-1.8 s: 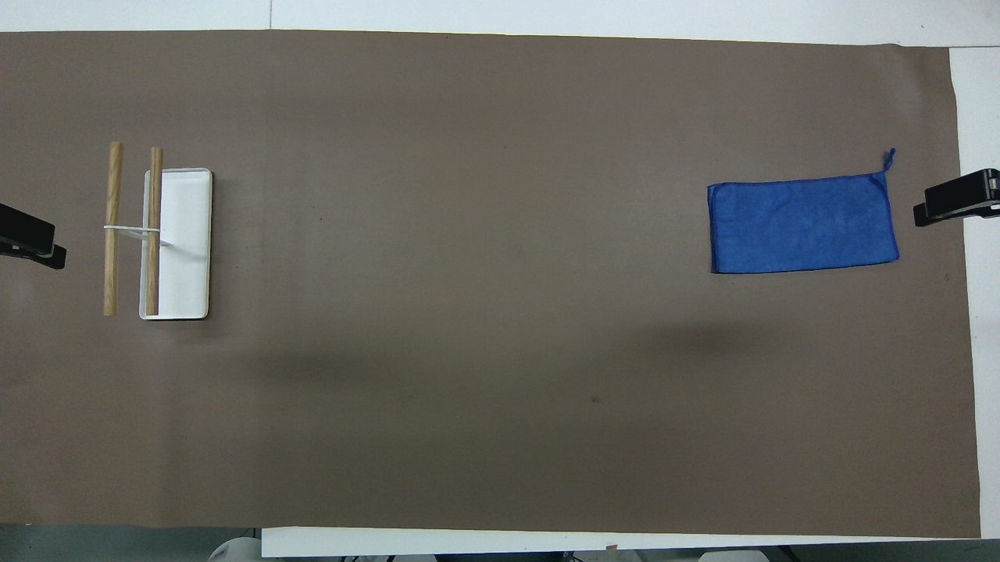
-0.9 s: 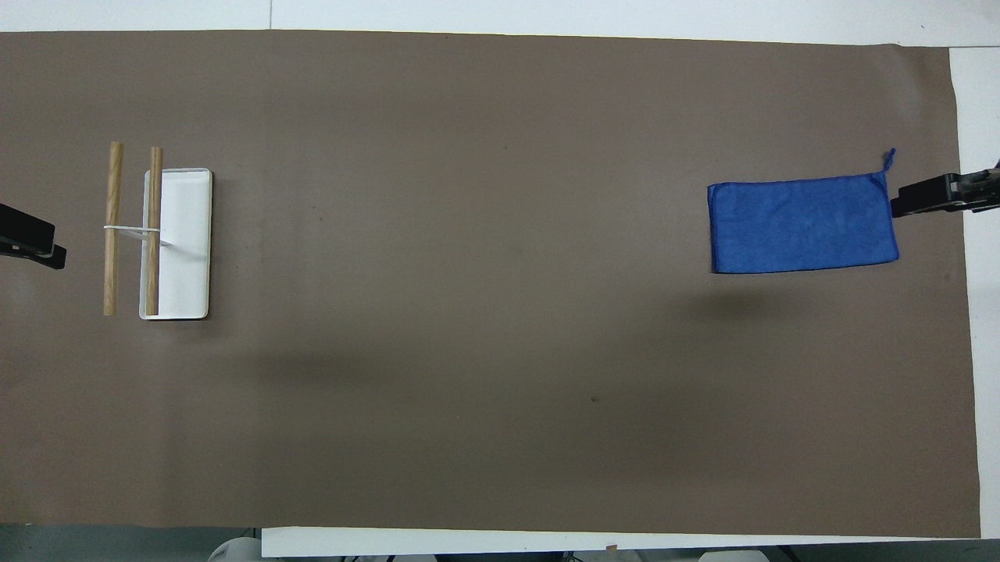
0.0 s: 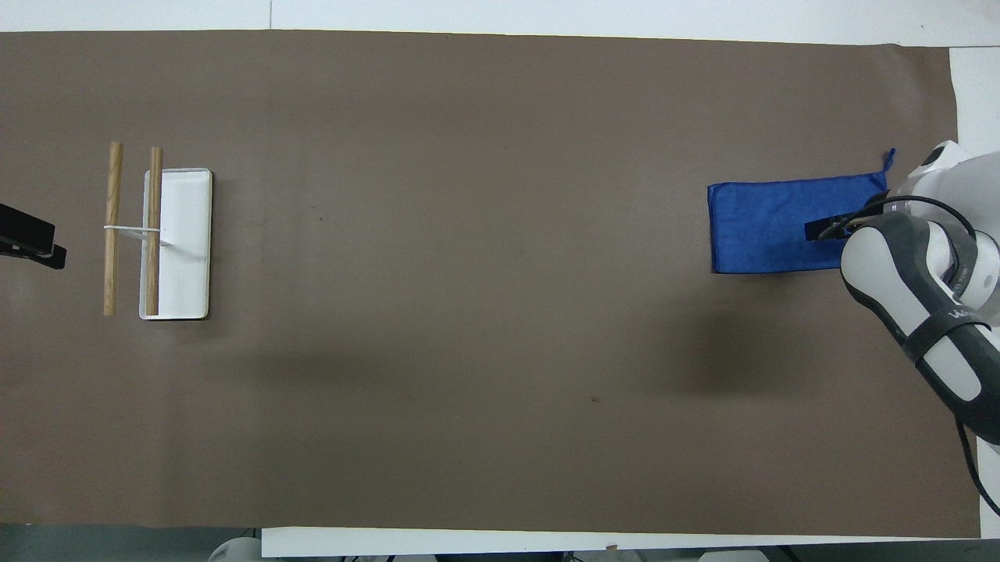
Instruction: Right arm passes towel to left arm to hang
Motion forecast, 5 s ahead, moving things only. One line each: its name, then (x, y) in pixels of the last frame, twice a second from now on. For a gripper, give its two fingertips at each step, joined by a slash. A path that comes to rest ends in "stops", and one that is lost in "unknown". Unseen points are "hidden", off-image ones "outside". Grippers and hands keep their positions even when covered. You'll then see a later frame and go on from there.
blue towel: (803, 223) (803, 223) (803, 223) (808, 223) (808, 223) (749, 231) (666, 239) (495, 247) (327, 247) (293, 260) (270, 268)
robot's left gripper: (53, 259)/outside (53, 259)/outside (53, 259)/outside (53, 259)/outside (53, 259)/outside (53, 254)/outside (98, 242)/(21, 276) (192, 238)/(156, 303) (265, 223)/(262, 296) (279, 222)/(285, 287) (280, 246)/(281, 260)
robot's right gripper: (863, 226)/(808, 233) (852, 224)/(800, 232) (848, 224)/(798, 236) (838, 223)/(807, 230) (829, 223)/(827, 223) (789, 220)/(787, 220) (668, 220)/(666, 219) (503, 224)/(501, 222) (353, 223)/(352, 220) (295, 244)/(294, 241) (295, 242)/(294, 239)

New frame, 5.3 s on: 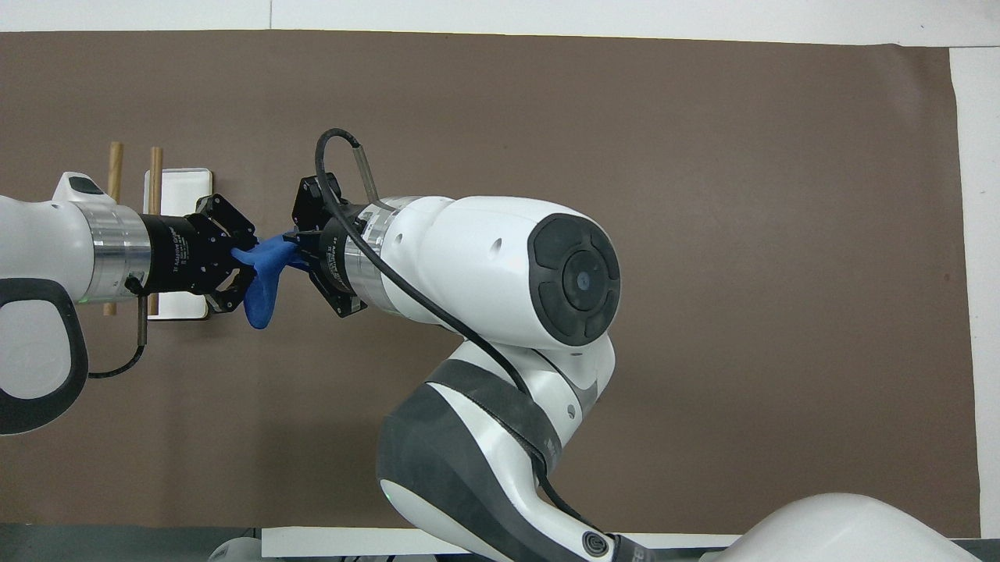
blue towel: (270, 267) (288, 254) (293, 249) (207, 230) (139, 213) (109, 211) (114, 213) (128, 216) (137, 217) (153, 217) (153, 217)
robot's left gripper: (277, 251)/(277, 254) (275, 252)/(275, 254) (263, 243)/(263, 244) (173, 223)/(173, 224) (87, 195)/(87, 196) (33, 178)/(33, 179) (25, 177)/(25, 179) (43, 203)/(43, 205) (6, 188)/(0, 233) outside (27, 212)/outside
robot's right gripper: (295, 241)/(294, 238) (312, 249)/(301, 209) (426, 235)/(377, 169) (630, 192)/(563, 170) (849, 208)/(773, 194) (978, 232)/(896, 232) (976, 230)/(894, 234) (976, 231)/(894, 234) (988, 231)/(905, 234) (992, 233)/(909, 235) outside/(943, 239)

